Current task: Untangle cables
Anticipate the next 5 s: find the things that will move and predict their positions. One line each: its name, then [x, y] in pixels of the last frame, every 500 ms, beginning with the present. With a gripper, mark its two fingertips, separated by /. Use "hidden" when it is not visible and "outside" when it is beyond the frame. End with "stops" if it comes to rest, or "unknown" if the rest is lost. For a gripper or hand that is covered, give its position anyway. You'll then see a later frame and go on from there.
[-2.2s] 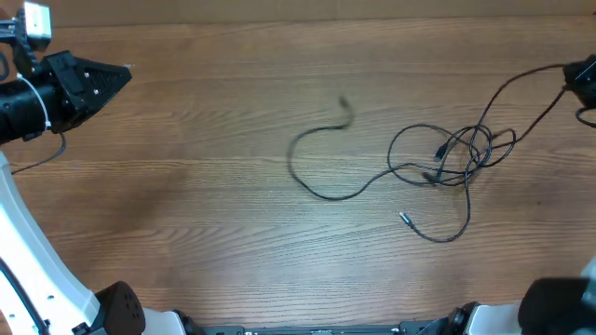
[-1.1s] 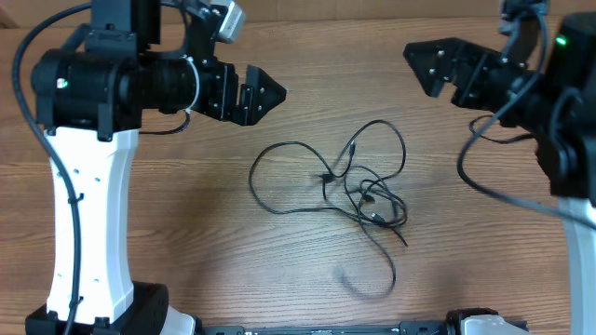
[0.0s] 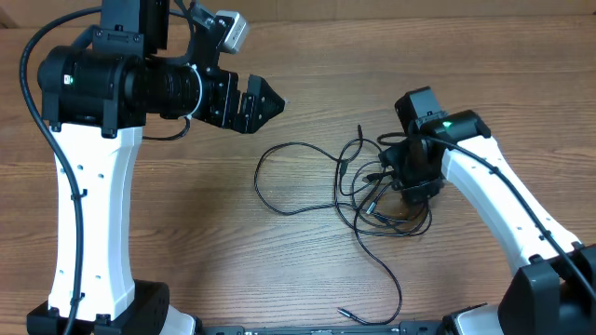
black cable with silver plugs: [385, 238] [384, 238] [376, 228] [357, 197] [373, 211] [395, 228] [433, 244] stops
long black USB cable: [333, 181] [333, 181] [325, 176] [303, 162] [316, 172] [338, 184] [390, 200] [398, 204] [395, 189] stops
short black USB cable: [380, 186] [379, 185] [372, 167] [363, 104] [409, 100] [458, 114] [503, 183] [470, 187] [455, 180] stops
robot's left gripper: [237, 93]/[282, 105] [235, 98]/[278, 111] [236, 96]/[276, 109] [255, 112]/[292, 125] [332, 115]/[358, 149] [355, 140]/[378, 174] [372, 129]/[392, 166] [431, 154]/[456, 183] [349, 112]/[380, 123] [262, 89]/[306, 97] [254, 102]/[298, 112]
robot's right gripper: [389, 169]/[404, 197] [386, 171]/[388, 184] [353, 136]/[353, 136] [410, 20]/[410, 20] [480, 13]/[481, 13] outside outside outside [537, 41]/[568, 51] [446, 117]/[469, 145] [434, 151]/[445, 175]

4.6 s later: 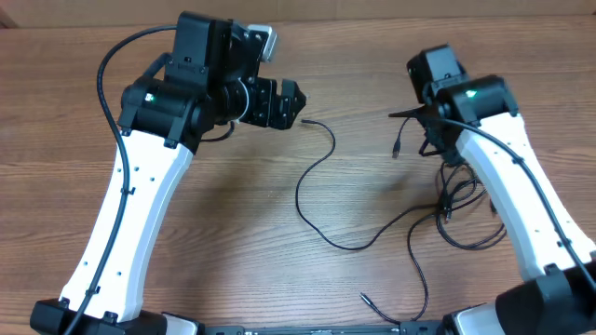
black cable with silver plugs: [434, 242] [434, 242] [434, 242] [434, 242] [434, 242] [434, 242] [429, 238] [429, 238] [429, 238] [432, 230] [447, 186]
robot's left gripper: [259, 93]/[303, 102] [254, 105]/[297, 114] [253, 113]/[295, 123] [252, 116]/[294, 126] [252, 117]/[293, 127] [252, 117]/[293, 127] [252, 116]/[294, 126] [256, 123]/[296, 131] stops
robot's right gripper: [439, 121]/[457, 150] [434, 147]/[445, 172] [439, 146]/[451, 172] [437, 152]/[448, 174] [435, 147]/[447, 168] [434, 164]/[434, 164] [442, 47]/[442, 47] [447, 74]/[485, 104] [430, 167]/[461, 196] [457, 200]/[463, 209] [467, 110]/[467, 110]

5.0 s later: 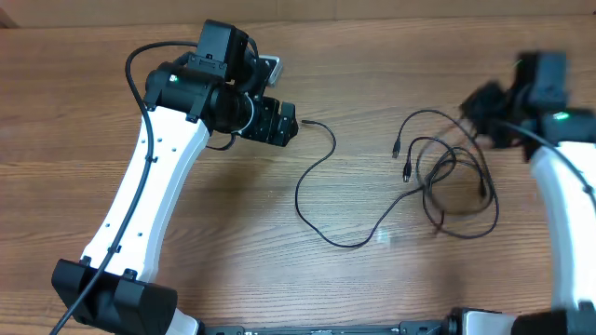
black cable with silver plugs: [447, 186] [479, 86] [513, 93] [544, 61] [558, 77] [560, 109] [579, 102] [578, 103] [577, 105] [576, 105] [572, 104]
robot's left gripper: [256, 123]/[296, 130] [257, 116]/[299, 125] [257, 118]/[298, 126] [261, 120]/[302, 128] [263, 114]/[302, 122] [259, 113]/[297, 121] [256, 118]/[287, 123] stops
robot's right gripper: [467, 110]/[467, 110] outside outside outside outside outside outside [570, 77]/[570, 78] outside outside outside/[588, 144]

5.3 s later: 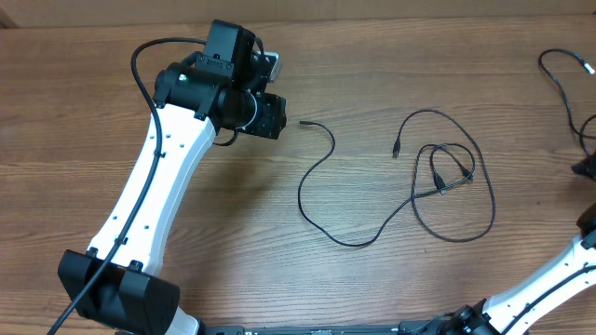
black cable with silver plugs: [569, 104] [568, 106] [568, 106] [567, 105] [563, 89] [560, 75] [560, 76] [560, 76] [560, 76] [560, 76] hidden
long black USB cable: [385, 184] [385, 184] [385, 184] [385, 184] [385, 184] [385, 184] [385, 184] [385, 184] [385, 184] [383, 183] [376, 105]
short black USB cable: [445, 176] [445, 176] [445, 176] [445, 176] [445, 176] [445, 176] [445, 176] [445, 176] [445, 176] [444, 171] [426, 108]
robot's left gripper: [259, 118]/[285, 122] [261, 119]/[285, 124] [260, 125]/[285, 130] [267, 128]/[292, 134] [274, 132]/[299, 138] [272, 137]/[298, 143] [275, 134]/[298, 140] [278, 125]/[300, 132] [280, 120]/[302, 129] [279, 125]/[299, 134] [276, 123]/[302, 135]
robot's right gripper: outside/[579, 167] outside outside outside outside [586, 108]/[586, 108] [592, 81]/[592, 81] [518, 85]/[540, 103] [463, 157]/[491, 173] [462, 172]/[462, 172] [437, 26]/[437, 26]

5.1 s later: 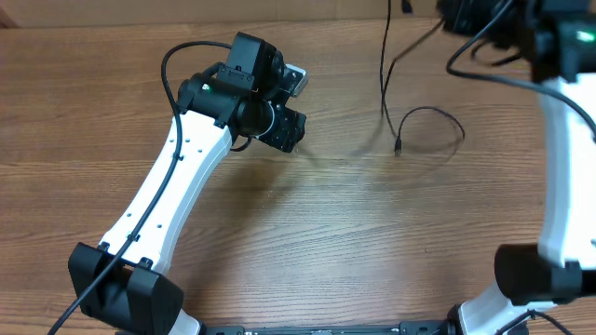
long black USB cable: [374, 86] [372, 54] [379, 77] [387, 95] [398, 99] [401, 97] [401, 97] [402, 95] [402, 92] [423, 70] [462, 93]
short black USB cable: [422, 93] [420, 82] [409, 86] [398, 93] [391, 105] stops
robot's right gripper: outside outside [433, 31]/[433, 31] [434, 22]/[437, 22] [431, 22]/[441, 24] [393, 58]/[425, 64] [376, 70]/[401, 60] [363, 86]/[377, 78] [376, 66]/[376, 66] outside outside

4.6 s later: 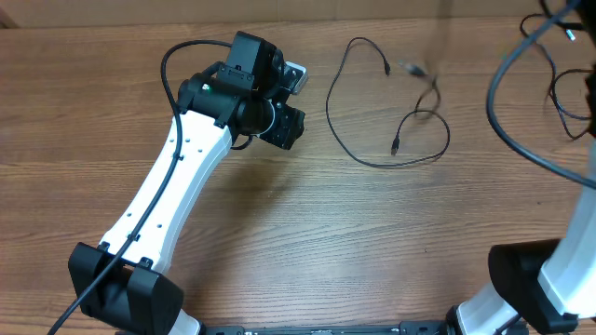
long black USB cable: [428, 65] [470, 100] [581, 177] hidden [590, 130] [570, 106] [568, 108] [571, 109] [572, 114] [569, 109] [565, 100]
robot's left gripper: [279, 121]/[302, 131] [278, 123]/[301, 133] [279, 122]/[301, 132] [281, 120]/[303, 129] [300, 137]/[306, 138] [308, 130]/[318, 132] [307, 134]/[317, 136] [308, 126]/[318, 129] [315, 50]/[331, 54] [309, 61]/[325, 66] [302, 60]/[325, 67]
robot's right gripper: outside outside outside outside outside outside outside outside outside [594, 141]/outside outside

